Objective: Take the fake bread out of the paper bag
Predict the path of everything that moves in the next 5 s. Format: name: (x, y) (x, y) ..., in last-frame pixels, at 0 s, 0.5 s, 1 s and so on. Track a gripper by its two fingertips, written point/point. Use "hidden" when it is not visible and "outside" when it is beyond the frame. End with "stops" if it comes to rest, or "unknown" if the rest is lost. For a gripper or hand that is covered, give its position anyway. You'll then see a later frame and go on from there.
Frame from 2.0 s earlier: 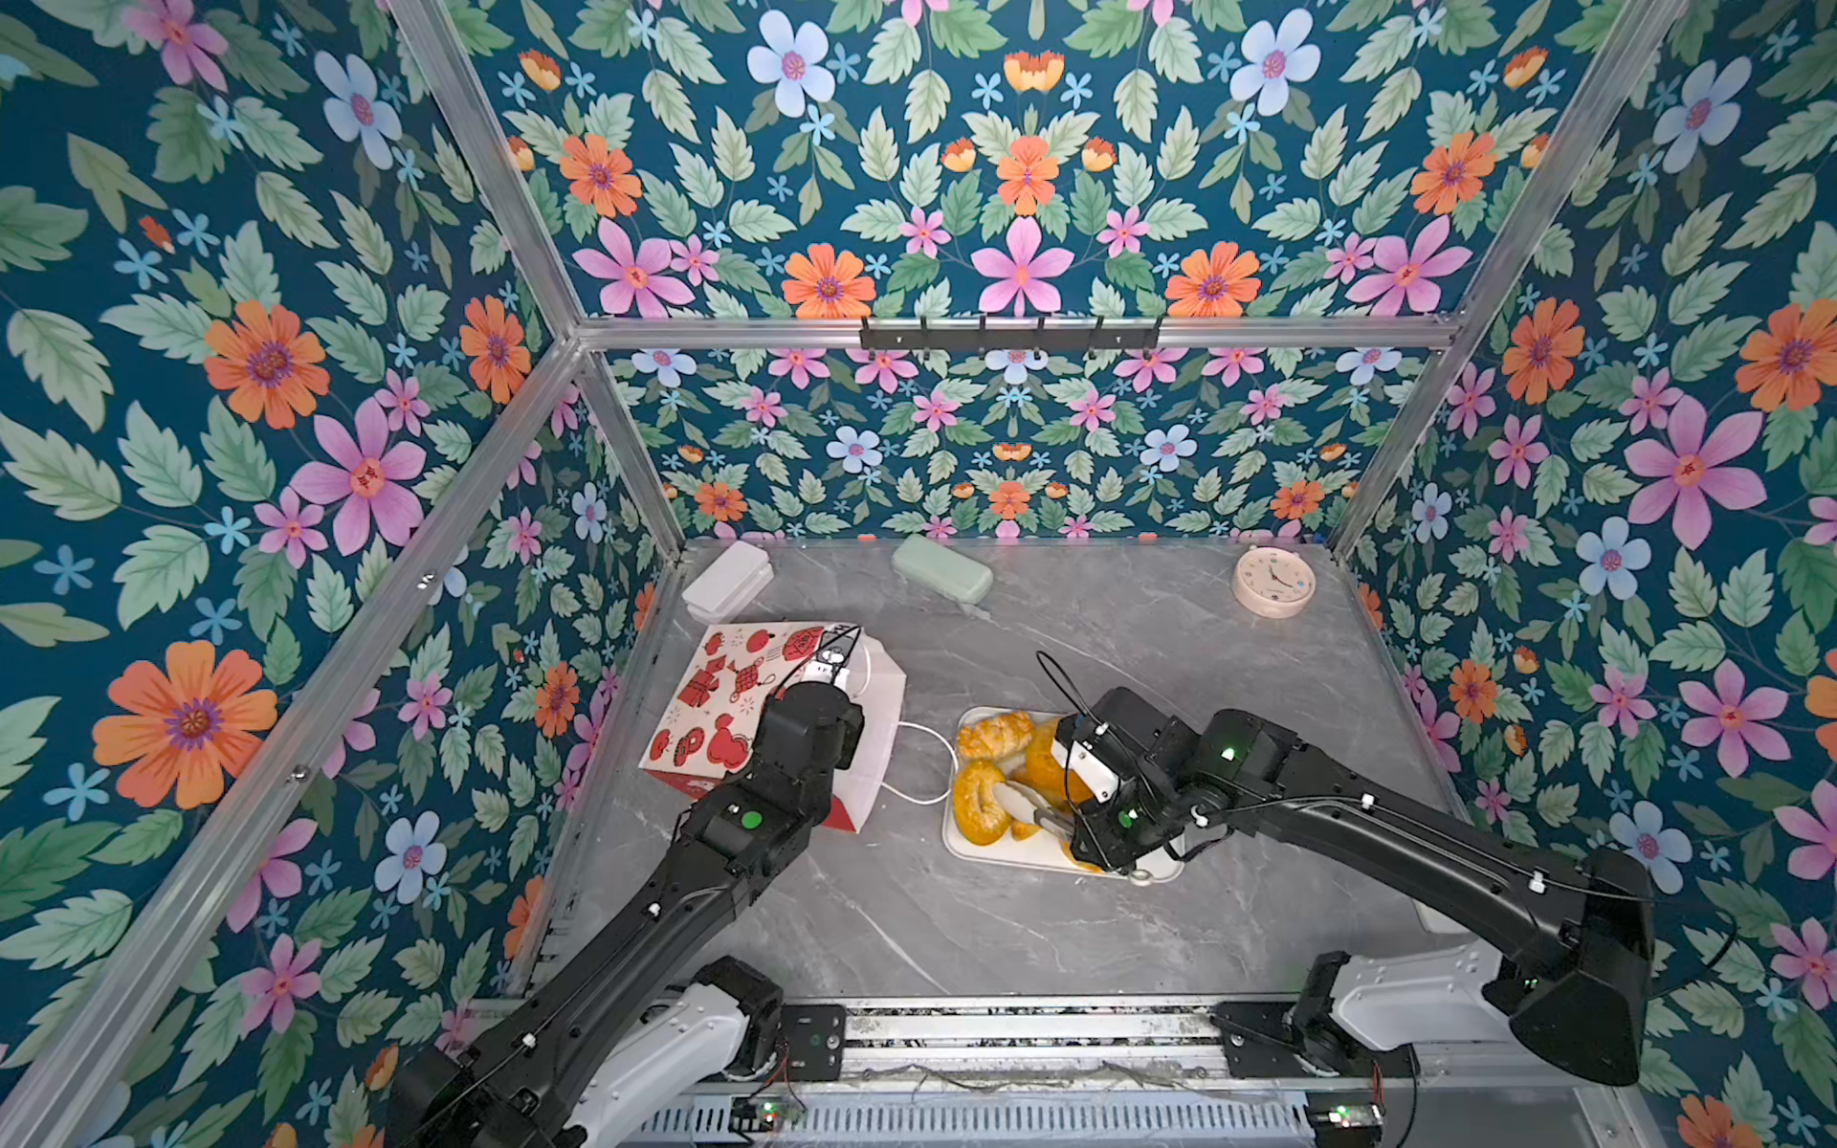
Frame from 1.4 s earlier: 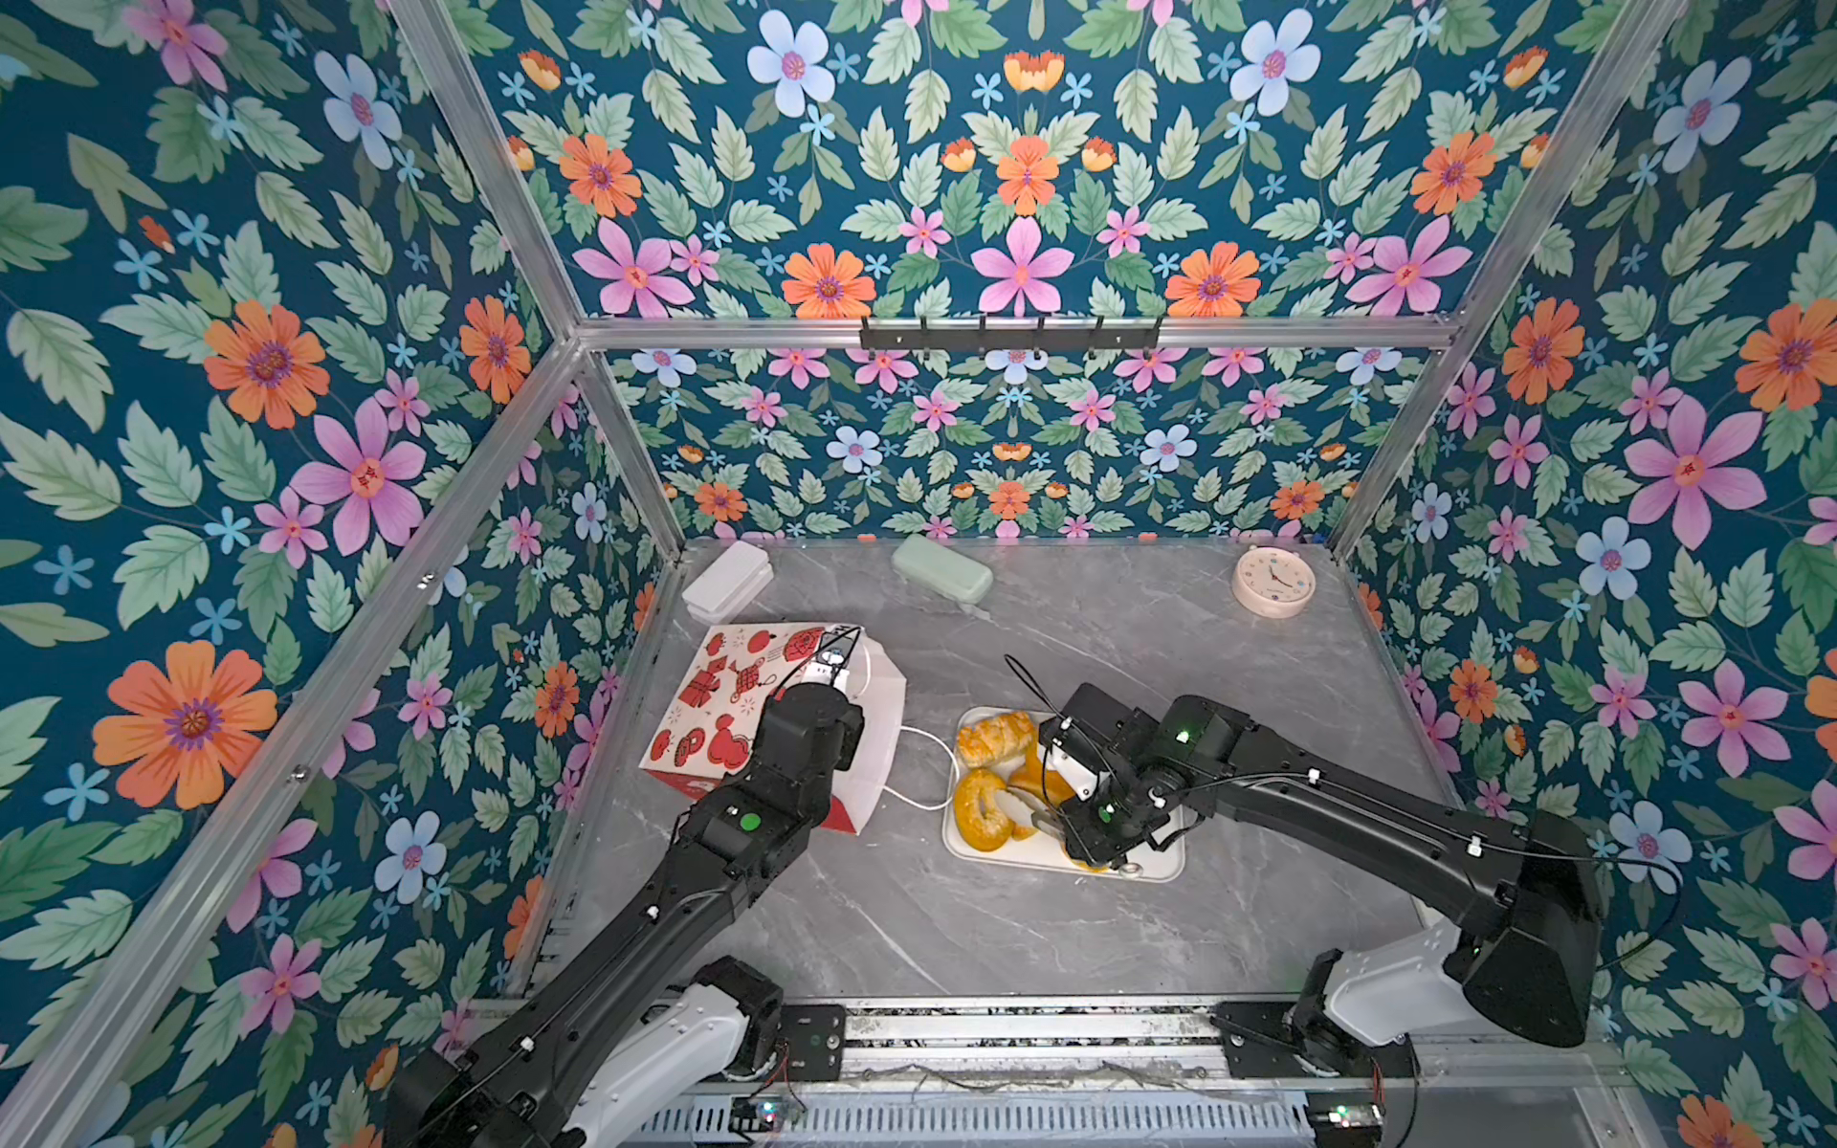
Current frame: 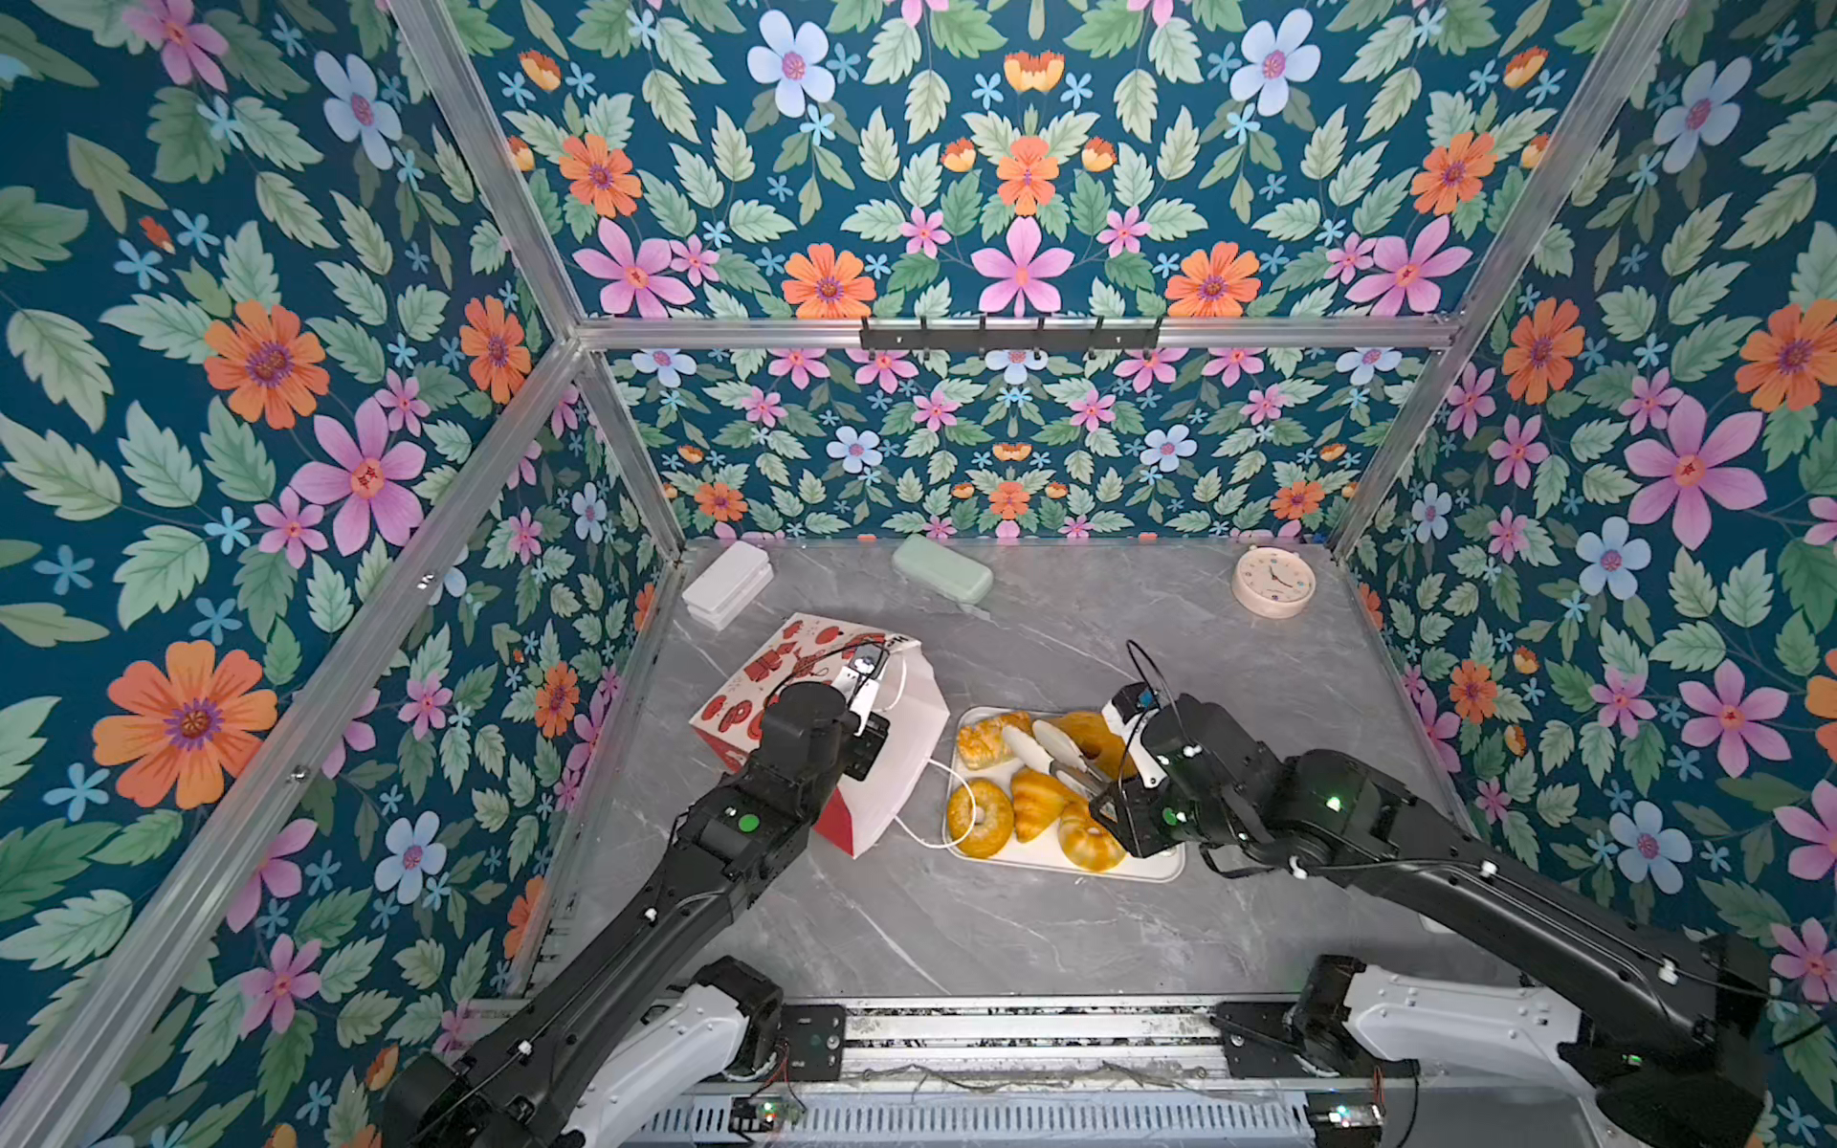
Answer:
red and white paper bag: (818, 729) (864, 715) (870, 717) (871, 717) (869, 716) (865, 713) (861, 709) (865, 707) stops
metal tongs with white tips: (1074, 772) (990, 769) (947, 771) (909, 758) (882, 744) (873, 737) stops
robot's left gripper: (862, 690)/(862, 690) (895, 688)/(895, 688) (903, 705)/(904, 706) (902, 705)/(902, 705) (901, 707)/(901, 707) (894, 703)/(895, 703) stops
robot's right gripper: (1091, 811)/(1116, 802) (1006, 804)/(1025, 792) (952, 814)/(968, 803) (936, 803)/(955, 789) (916, 778)/(937, 759) (907, 775)/(928, 754) (891, 781)/(911, 759) (896, 777)/(916, 757) (896, 773)/(916, 754) (886, 765)/(907, 746) (896, 758)/(917, 740)

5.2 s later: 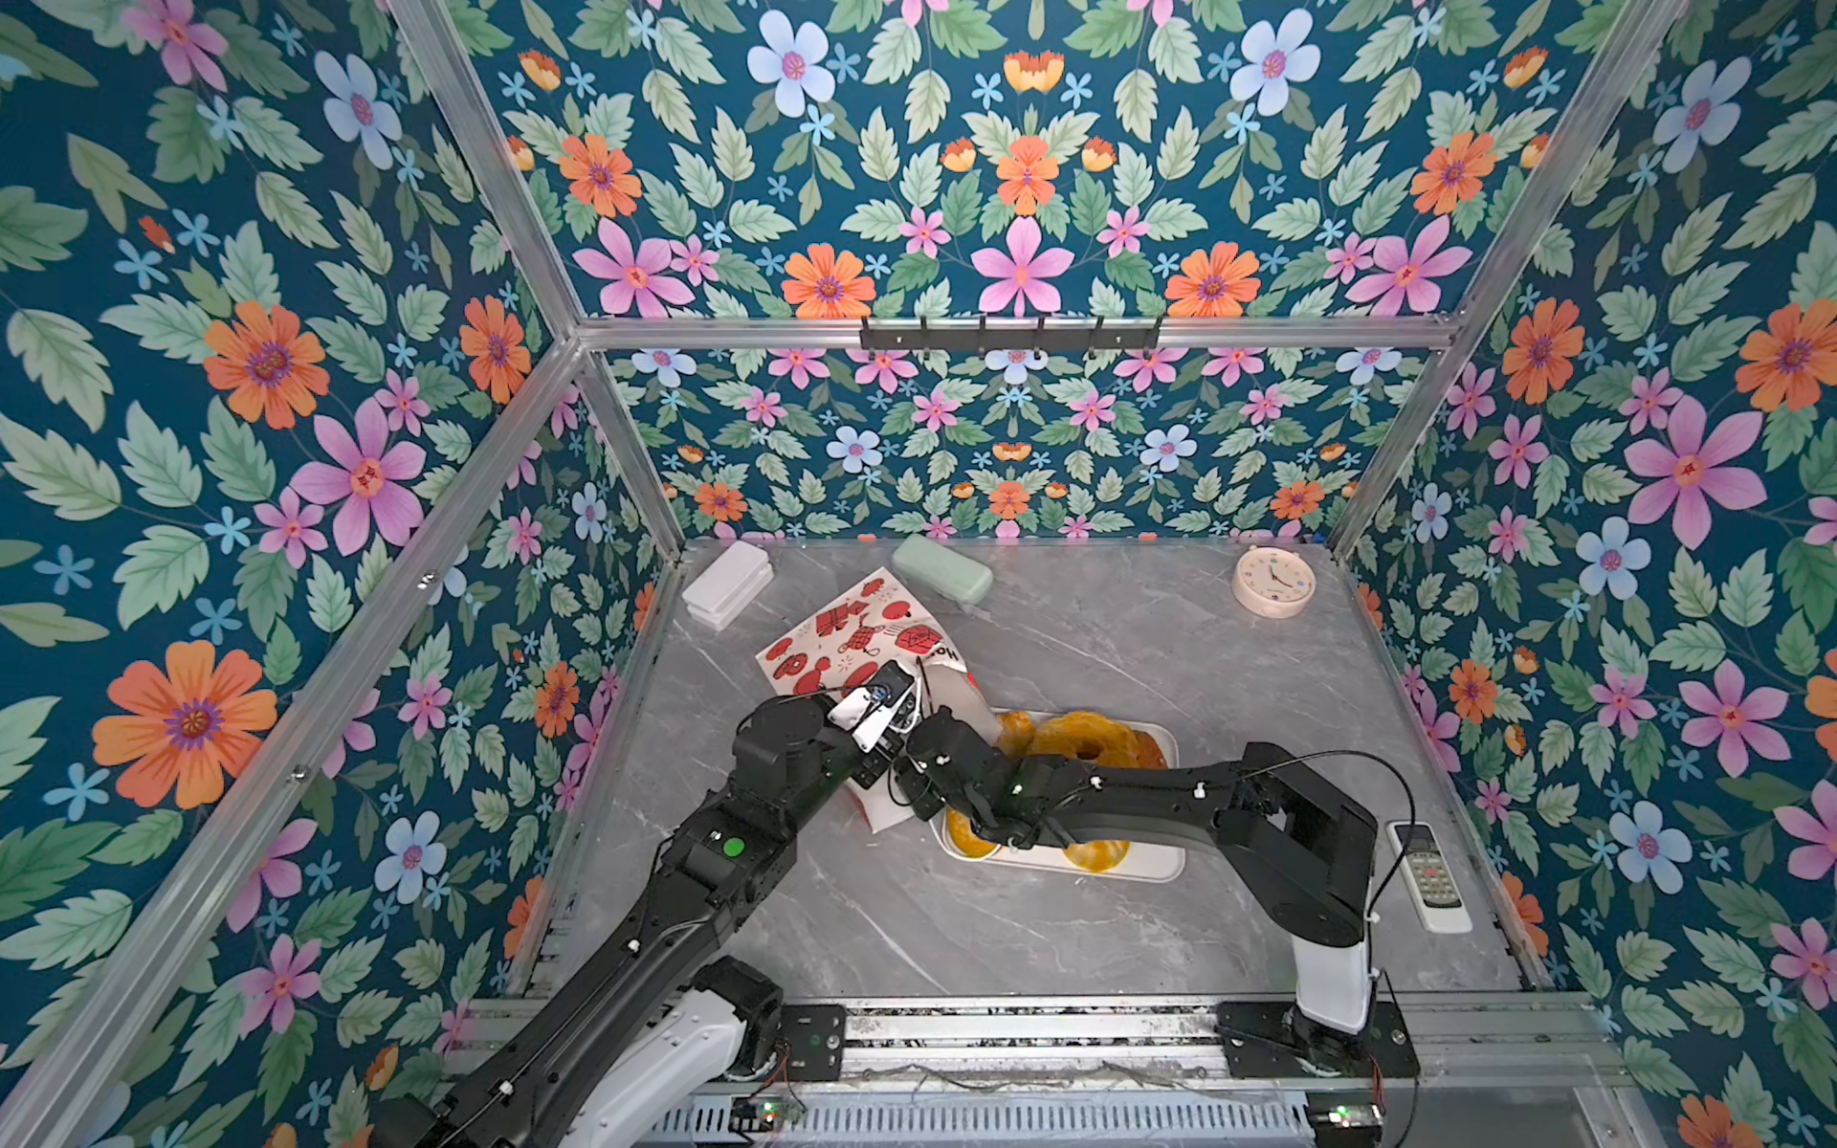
red and white paper bag: (876, 692) (881, 686) (881, 687) (876, 687) (895, 694) (877, 708) (853, 717) (840, 715) (829, 715) (819, 717) (810, 720)
metal tongs with white tips: (873, 723) (876, 720) (873, 716) (867, 711) (888, 722) (899, 729) (919, 736) (964, 746) (1009, 749) (1056, 740) (1103, 732)
small yellow bread roll: hidden hidden hidden hidden hidden hidden hidden hidden (940, 707) (995, 696) (1049, 685)
robot's left gripper: (900, 691)/(900, 691) (903, 687)/(903, 687) (903, 685)/(903, 685) (892, 682)/(892, 682) (901, 682)/(901, 682) (896, 702)/(896, 702) (886, 699)/(887, 699) (873, 694)/(873, 694) (870, 687)/(870, 687) (853, 688)/(853, 688) (848, 685)/(848, 685)
robot's right gripper: (898, 757)/(920, 740) (898, 754)/(921, 737) (894, 753)/(918, 735) (886, 751)/(899, 741) (911, 761)/(923, 750) (936, 746)/(949, 735) (952, 770)/(965, 759) (1001, 791)/(1014, 781) (1017, 776)/(1030, 765) (1080, 778)/(1094, 767) (1161, 777)/(1176, 766)

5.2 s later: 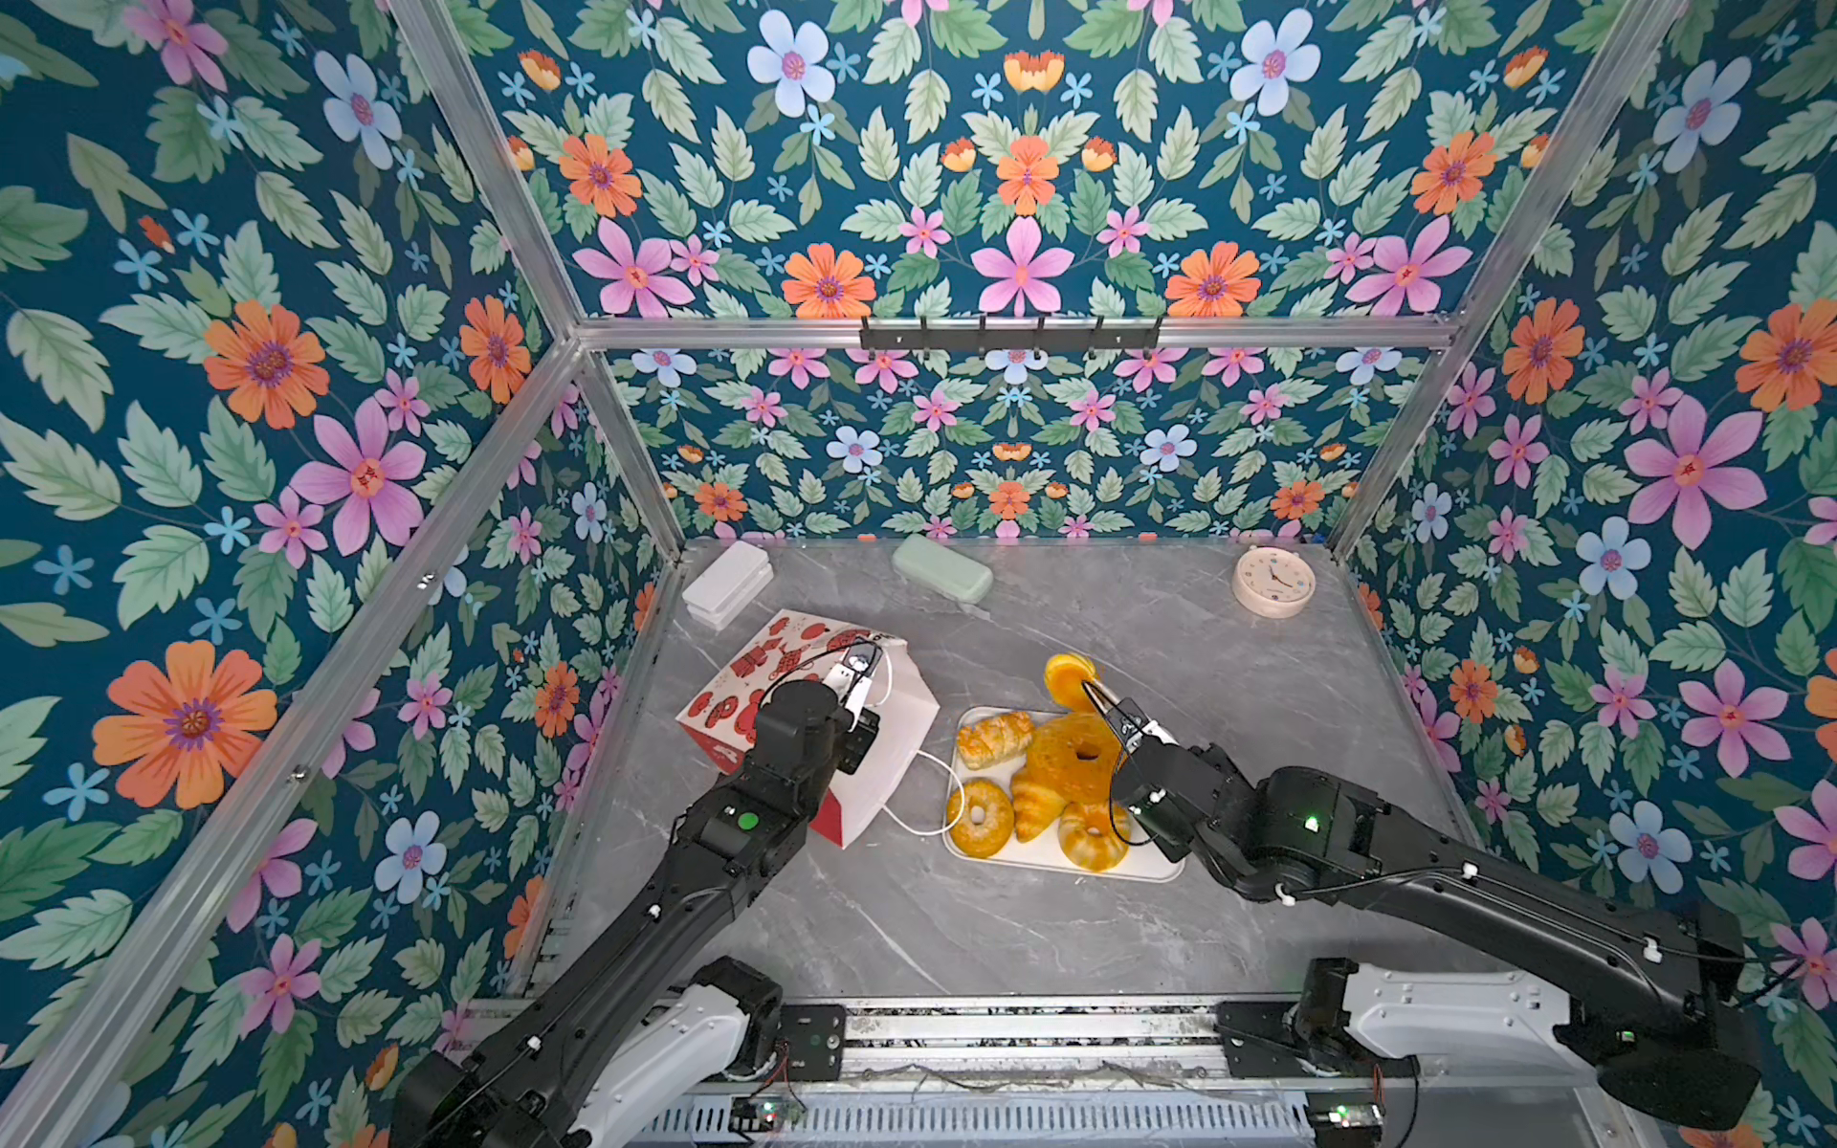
red and white paper bag: (807, 720) (798, 720) (790, 720) (784, 720) (784, 720) (784, 720) (787, 708) (791, 693) (795, 677) (764, 680) (757, 683)
metal tongs with white tips: (1122, 729) (1090, 742) (1059, 756) (1033, 768) (1040, 781) (1044, 793) (1042, 792) (1039, 788) (1036, 784) (953, 798) (917, 801)
small yellow bread roll: (1071, 680) (1036, 695) (1001, 709) (974, 723) (981, 733) (982, 744) (982, 746) (982, 746) (982, 746) (982, 746) hidden
robot's left gripper: (847, 684)/(847, 684) (837, 681)/(837, 681) (819, 677)/(819, 677) (818, 678)/(818, 678) (819, 678)/(819, 678) (819, 678)/(819, 678) (819, 679)/(819, 679) (838, 676)/(838, 676) (777, 647)/(778, 647) (747, 647)/(747, 647) (745, 652)/(746, 652)
robot's right gripper: (1156, 778)/(1171, 766) (1114, 789)/(1126, 774) (1078, 797)/(1088, 782) (1077, 806)/(1088, 791) (1082, 824)/(1092, 809) (1091, 849)/(1105, 828) (1096, 853)/(1112, 833) (1102, 855)/(1117, 836) (1067, 837)/(1083, 815) (980, 836)/(1001, 811) (942, 838)/(966, 814)

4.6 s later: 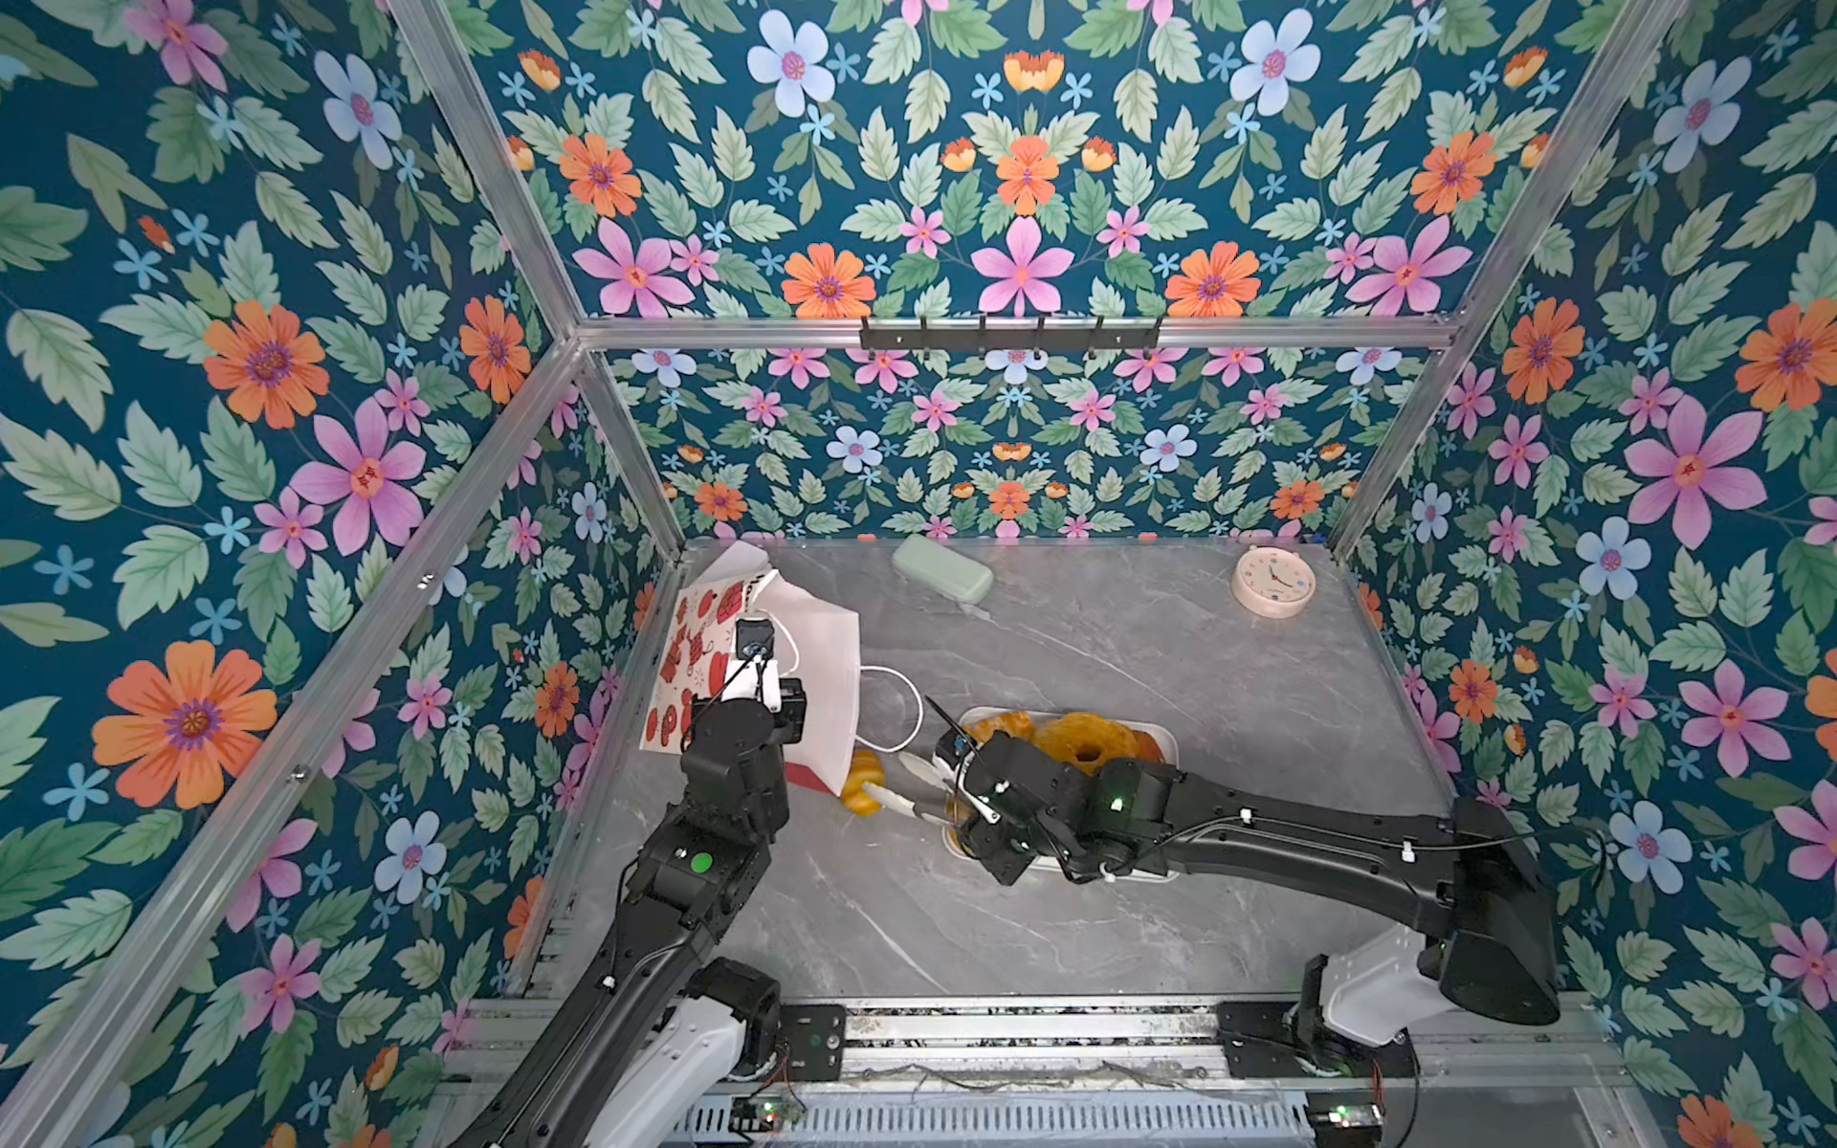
metal tongs with white tips: (936, 804) (910, 801) (911, 791) (925, 782) (981, 788) (1042, 797) stops
striped yellow bread roll: (861, 784) (864, 781) (869, 771) (880, 757) (933, 757) (994, 760) (997, 763) (989, 773) (993, 785) stops
robot's right gripper: (965, 837)/(988, 813) (937, 836)/(962, 812) (929, 832)/(954, 809) (957, 821)/(973, 806) (1045, 821)/(1064, 805) (1076, 839)/(1097, 823) (1076, 852)/(1100, 833) (1068, 851)/(1089, 834) (1070, 860)/(1095, 840) stops

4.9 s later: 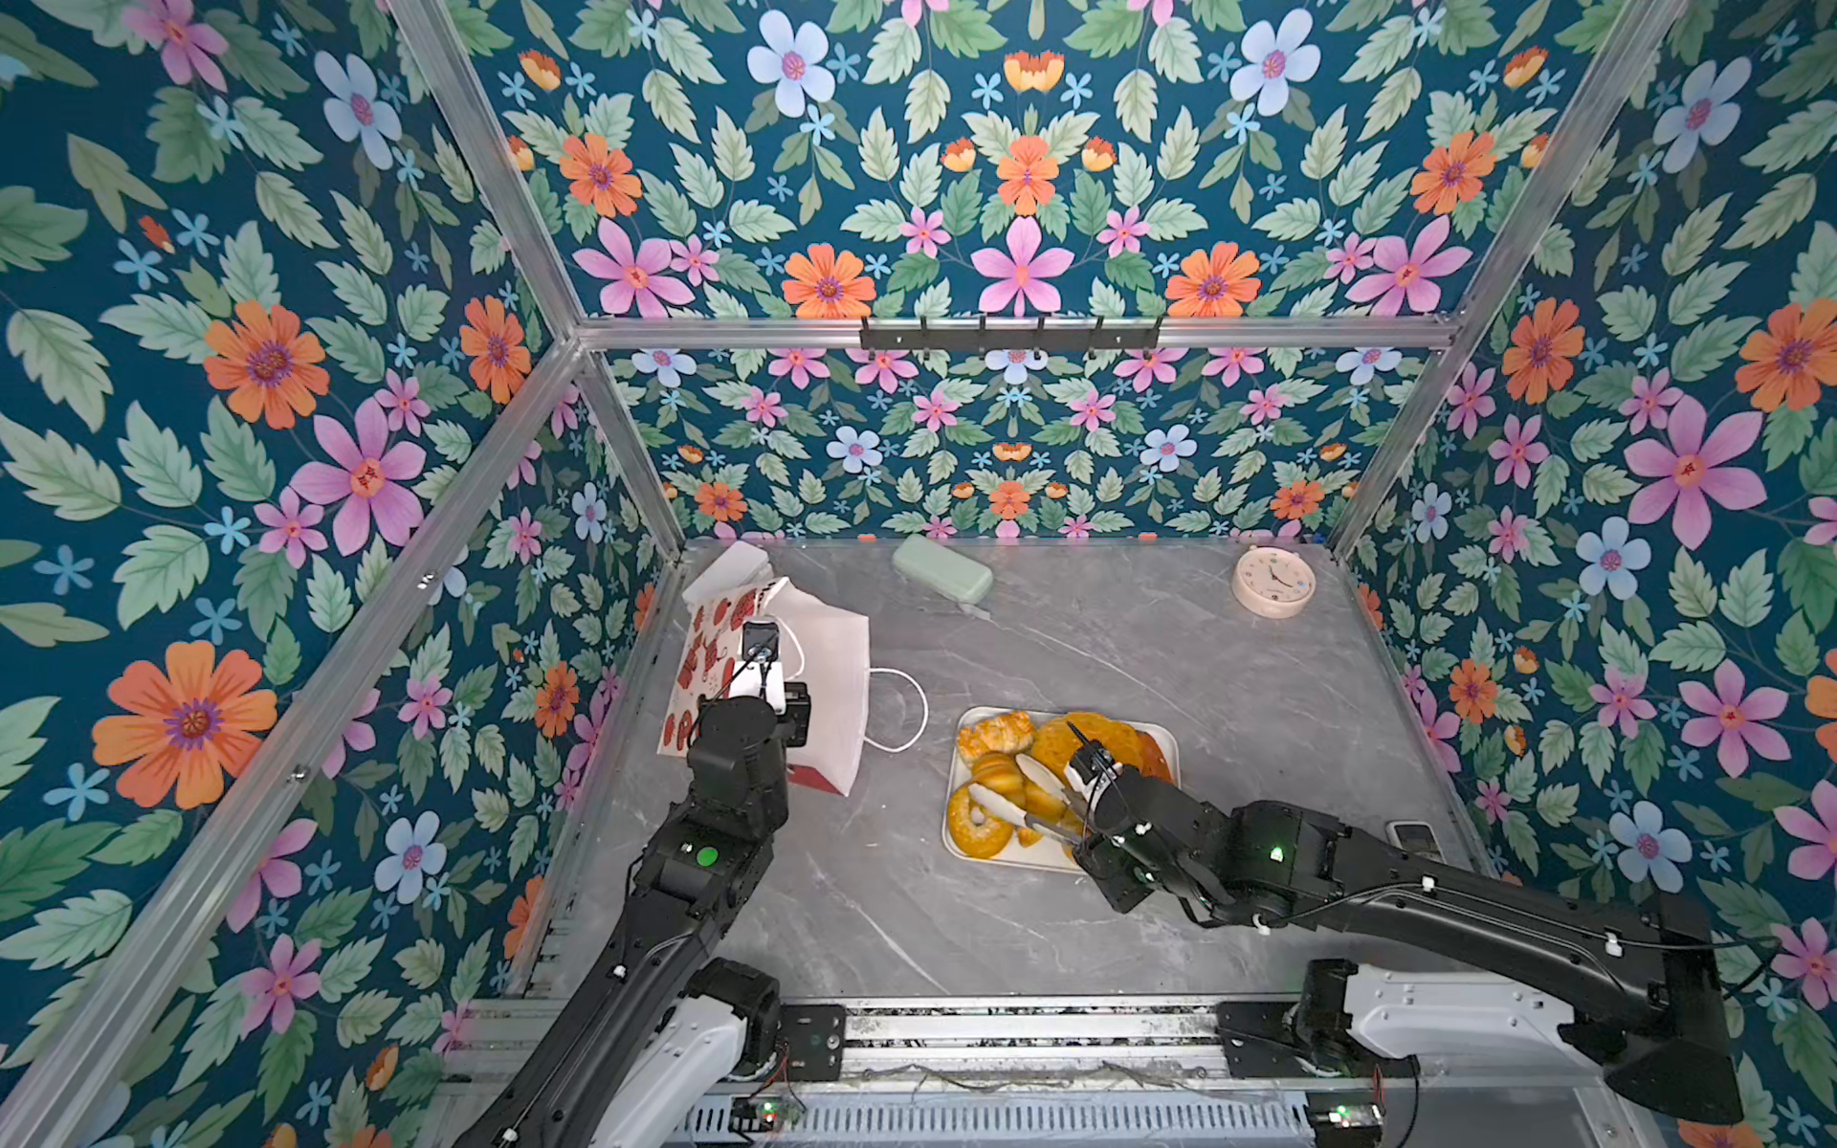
red and white paper bag: (766, 686) (766, 686) (769, 686) (786, 674) (795, 657) (838, 671) (891, 673) (911, 682) (898, 696) (855, 719) (857, 718)
metal tongs with white tips: (1045, 809) (1039, 806) (1114, 743) (1240, 761) stops
robot's left gripper: (754, 655)/(754, 655) (756, 655)/(756, 655) (757, 655)/(757, 655) (755, 641)/(755, 641) (757, 622)/(757, 622) (803, 622)/(803, 622) (842, 632)/(842, 632) (862, 645)/(862, 645) (855, 644)/(855, 644) (818, 636)/(837, 630) (815, 633)/(819, 631)
robot's right gripper: (1076, 856)/(1104, 835) (1069, 856)/(1096, 836) (1119, 789)/(1151, 775) (1243, 780)/(1276, 786) (1241, 784)/(1271, 796) (1226, 792)/(1282, 818) (1237, 784)/(1304, 815) (1231, 780)/(1296, 812) stops

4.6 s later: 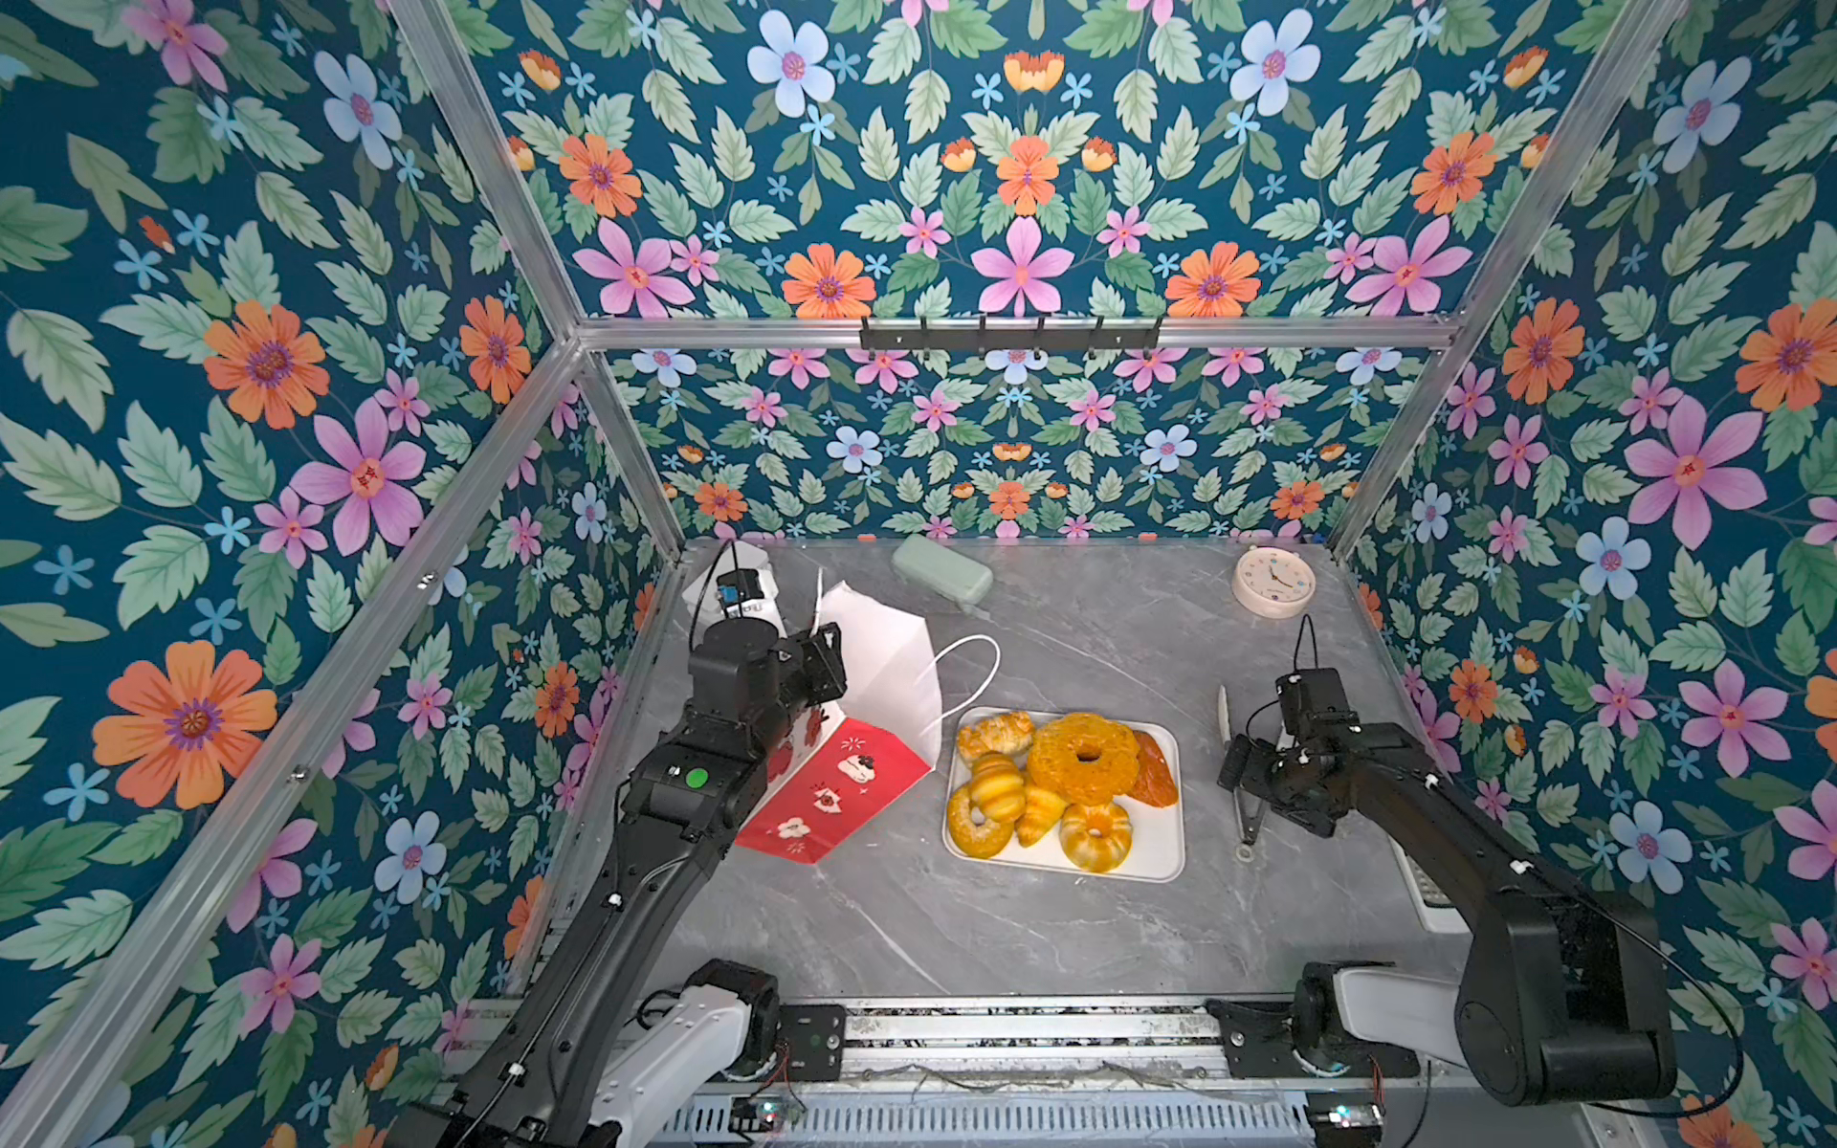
red and white paper bag: (847, 723) (860, 717) (873, 711) (881, 706) (863, 706) (845, 706) stops
robot's left gripper: (810, 635)/(837, 626) (821, 628)/(821, 628) (847, 620)/(847, 620) (832, 624)/(835, 622) (802, 635)/(835, 617) (773, 648)/(818, 625) (663, 646)/(745, 610) (613, 786)/(685, 738) (680, 760)/(747, 736) (697, 715)/(763, 698) (702, 705)/(774, 691)
robot's right gripper: (1223, 780)/(1288, 812) (1222, 780)/(1286, 811) (1220, 780)/(1285, 811) (1219, 777)/(1283, 808) (1217, 776)/(1281, 807) (1216, 776)/(1279, 807) (1217, 774)/(1280, 805) (1223, 756)/(1290, 789) (1218, 750)/(1286, 776) (1234, 716)/(1307, 736) (1219, 714)/(1291, 721)

